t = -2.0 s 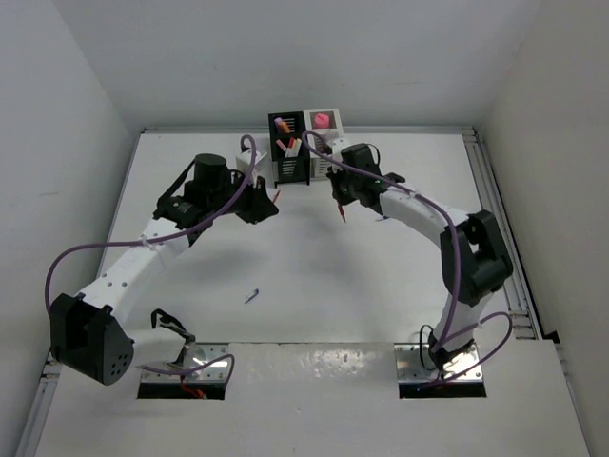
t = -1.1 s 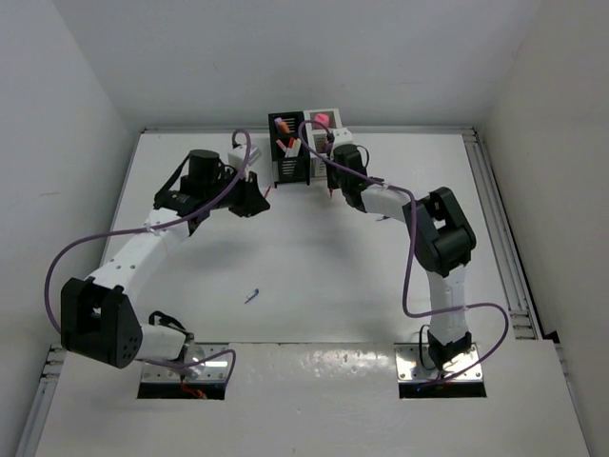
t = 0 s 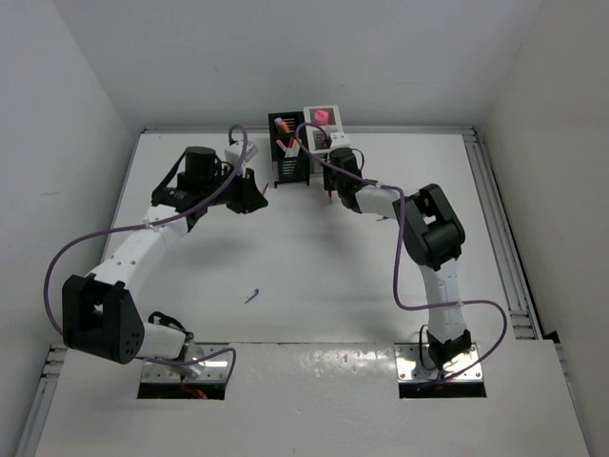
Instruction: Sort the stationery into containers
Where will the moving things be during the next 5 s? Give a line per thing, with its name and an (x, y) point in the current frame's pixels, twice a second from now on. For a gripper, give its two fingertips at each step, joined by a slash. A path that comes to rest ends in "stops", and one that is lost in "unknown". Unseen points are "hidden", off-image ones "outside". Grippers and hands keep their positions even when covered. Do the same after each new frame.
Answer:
red pen: (328, 182) (338, 142) (302, 128) (293, 124) (290, 123) (284, 132) (283, 134) (283, 135) (282, 138) (279, 145) (278, 143)
red pen cap: (265, 190) (271, 195) (294, 198) (289, 183) (286, 179) (285, 179) (284, 179) (283, 179) (282, 178) (280, 177) (278, 174)
robot's left gripper: (265, 201)/(267, 202) (272, 206)/(273, 208) (298, 208)/(299, 211) (293, 195)/(294, 197) (292, 189)/(292, 191) (291, 189)/(292, 191) (291, 189)/(291, 191) (289, 190)/(290, 192) (287, 190)/(288, 191) (287, 188)/(287, 190) (283, 180)/(284, 181)
robot's right gripper: (328, 175)/(329, 175) (335, 132)/(336, 132) (297, 115)/(298, 115) (285, 115)/(286, 115) (282, 113)/(282, 113) (277, 121)/(278, 121) (275, 125)/(276, 125) (275, 125)/(276, 125) (275, 129)/(276, 129) (270, 137)/(271, 137) (269, 131)/(270, 131)

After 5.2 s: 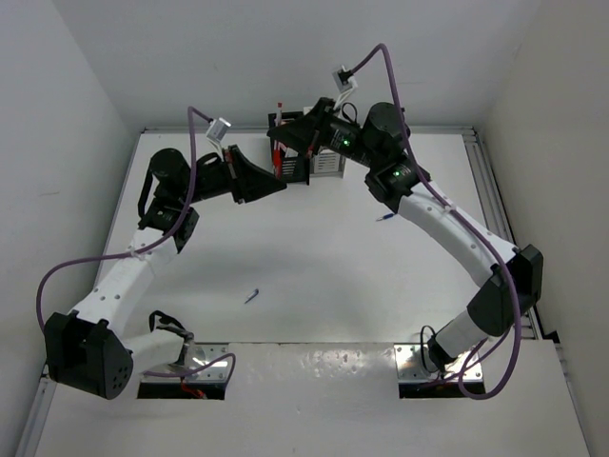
red pen: (278, 142) (277, 146) (277, 149) (278, 148) (278, 146) (272, 170) (290, 159) (294, 186) (289, 207) (286, 209) (287, 196)
red pen cap: (277, 172) (277, 175) (277, 176) (277, 175) (276, 173) (275, 198) (291, 187) (296, 210) (292, 228) stops
robot's left gripper: (285, 180)/(285, 181) (284, 186)/(285, 187) (284, 186)/(285, 187) (284, 185)/(284, 186) (283, 183)/(284, 184) (276, 166)/(282, 178) (266, 177)/(279, 196) (247, 175)/(258, 213) (282, 213)/(274, 240) (299, 233)/(290, 245) (303, 238)/(302, 240)
robot's right gripper: (269, 132)/(269, 132) (269, 140)/(269, 140) (267, 140)/(268, 140) (268, 141)/(268, 140) (269, 139)/(269, 138) (261, 157)/(262, 156) (279, 152)/(280, 152) (289, 178)/(290, 179) (279, 199)/(280, 200) (275, 205)/(276, 206) (275, 192)/(285, 206)

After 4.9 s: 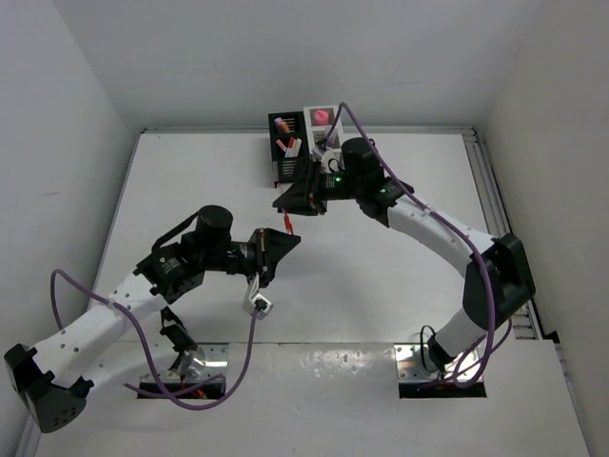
red pen: (285, 210) (293, 155) (308, 96) (319, 123) (320, 133) stops
red pen cap: (290, 231) hidden (305, 80) (316, 107) (319, 121) (323, 127) stops
robot's left gripper: (300, 241)/(299, 242) (315, 151)/(315, 155) (311, 72)/(313, 74) (316, 88)/(317, 90) (309, 104)/(324, 115) (252, 166)/(263, 180) (249, 266)/(256, 274) (252, 281)/(257, 286) (253, 284)/(261, 292) (252, 286)/(260, 294) (254, 292)/(256, 294)
robot's right gripper: (274, 204)/(277, 208) (373, 113)/(379, 133) (404, 151)/(417, 161) (408, 177)/(419, 182) (405, 183)/(417, 187) (377, 209)/(389, 208) (368, 222)/(380, 219) stops

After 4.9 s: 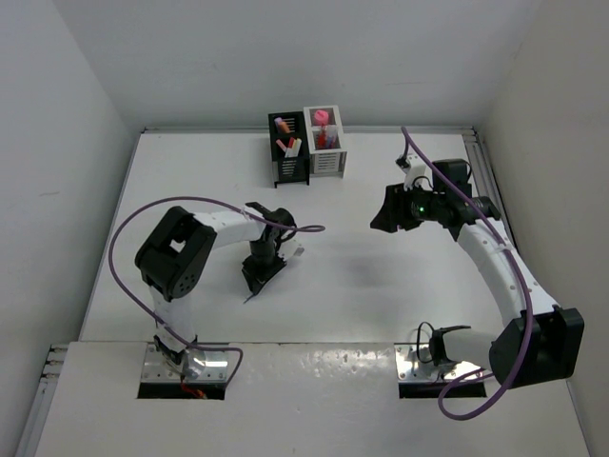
blue pen cap: (251, 296) (277, 256) (297, 156) (308, 162) (311, 165) (313, 168) (319, 170) (310, 200) (300, 223) (294, 227) hidden
robot's left gripper: (253, 291)/(256, 294) (277, 249)/(280, 250) (294, 145)/(296, 146) (305, 155)/(307, 155) (306, 157)/(307, 157) (311, 162)/(312, 162) (297, 163)/(313, 169) (264, 162)/(274, 204) (290, 213)/(286, 235) (300, 220)/(294, 240) (298, 227)/(295, 233)
robot's right gripper: (372, 224)/(384, 220) (370, 222)/(382, 217) (337, 192)/(345, 185) (307, 182)/(315, 170) (312, 187)/(322, 174) (310, 180)/(315, 173) (315, 182)/(316, 180) (320, 211)/(320, 210) (300, 241)/(300, 240) (293, 244)/(293, 244) (290, 245)/(290, 245)

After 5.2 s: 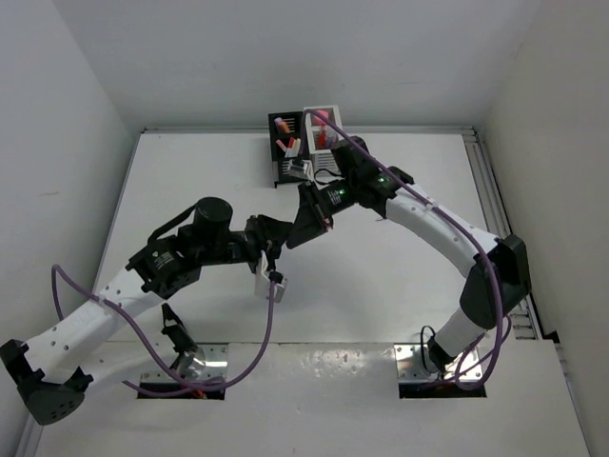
blue pen cap: hidden hidden (292, 231) (287, 208) (271, 188) (266, 195) (264, 196) (269, 211) (273, 218) (273, 218) (270, 215)
blue pen: (397, 213) (397, 213) (397, 213) (397, 213) (397, 213) (397, 213) (396, 210) (392, 224) (372, 215) (351, 185) (340, 172)
robot's left gripper: (295, 227)/(293, 233) (293, 223)/(292, 227) (292, 227)/(292, 231) (287, 199)/(289, 203) (270, 200)/(274, 202) (266, 201)/(270, 203) (264, 201)/(268, 203) (270, 218)/(273, 221) (274, 227)/(276, 229) (274, 222)/(277, 225) (270, 219)/(273, 221)
robot's right gripper: (286, 245)/(287, 245) (283, 240)/(283, 241) (316, 186)/(322, 186) (377, 193)/(385, 191) (397, 203)/(417, 209) (395, 204)/(414, 212) (397, 210)/(401, 212) (393, 226)/(394, 226) (381, 218)/(383, 218) (339, 169)/(341, 168) (336, 166)/(337, 165)

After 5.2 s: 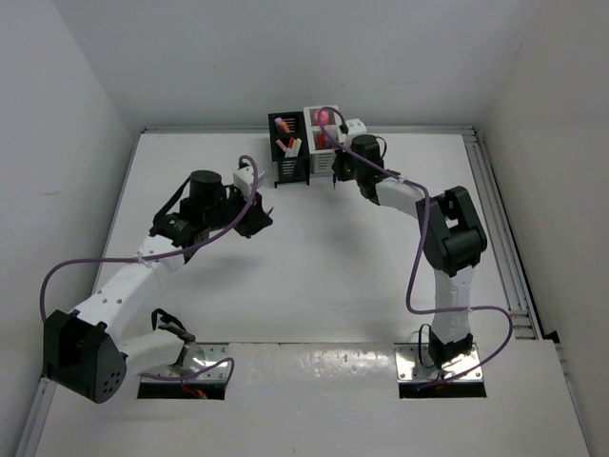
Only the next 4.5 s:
blue pen cap: (268, 213) (268, 213) (267, 213) (266, 212) (278, 220) (275, 194) (275, 166) (269, 156) (269, 157) (280, 162)
blue pen: (336, 168) (334, 169) (337, 173) (339, 175) (343, 141) (334, 150) (321, 184) (314, 188) (314, 180) (306, 183)
robot's left gripper: (269, 218)/(272, 220) (268, 218)/(271, 221) (268, 218)/(271, 220) (267, 218)/(270, 220) (279, 227)/(280, 230) (283, 201)/(284, 205) (279, 165)/(280, 168) (288, 163)/(289, 166) (273, 161)/(275, 164) (290, 171)/(291, 173)
robot's right gripper: (335, 166)/(337, 165) (335, 170)/(337, 170) (333, 169)/(338, 168) (338, 169)/(339, 168) (339, 130)/(341, 130) (325, 130)/(326, 130) (311, 180)/(311, 179) (296, 193)/(297, 192) (308, 166)/(309, 165) (295, 175)/(295, 174)

